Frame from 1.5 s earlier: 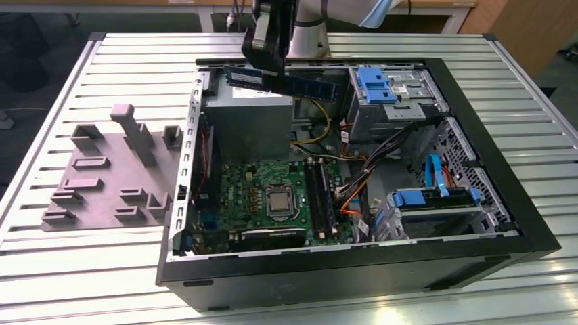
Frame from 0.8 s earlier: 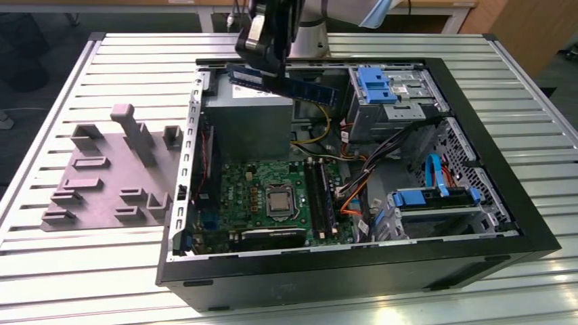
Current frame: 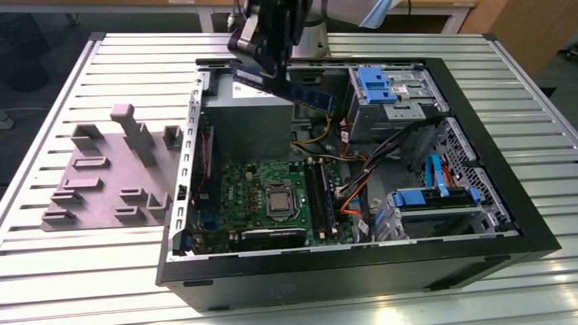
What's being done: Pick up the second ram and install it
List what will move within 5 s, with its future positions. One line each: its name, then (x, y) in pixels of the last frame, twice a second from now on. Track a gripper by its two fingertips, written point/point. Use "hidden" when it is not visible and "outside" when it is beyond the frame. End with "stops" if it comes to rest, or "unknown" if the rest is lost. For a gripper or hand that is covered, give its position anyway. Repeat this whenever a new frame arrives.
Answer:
blue RAM stick: (283, 88) (283, 90) (283, 92) (284, 94) (284, 96) (284, 97) (284, 97) (284, 97) (284, 98) stops

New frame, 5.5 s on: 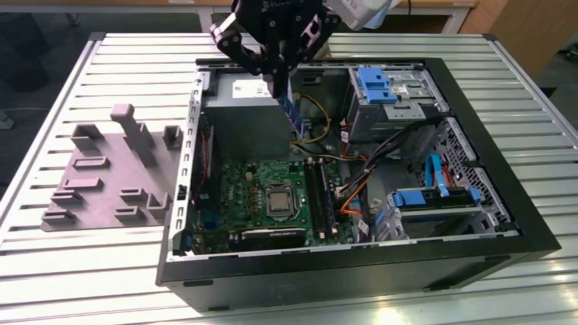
blue RAM stick: (284, 104) (284, 106) (283, 107) (283, 108) (282, 109) (282, 111) (283, 117) (283, 123) (283, 130) (284, 134) (284, 136)
gripper: (280, 102)/(277, 103) (281, 103)/(277, 104) (281, 104)/(278, 105) (281, 106)/(278, 106) (281, 106)/(278, 106) (282, 108)/(279, 108) (282, 113)/(279, 114) (282, 119)/(279, 119) (283, 125)/(279, 126) (284, 131)/(281, 131) (284, 132)/(281, 132)

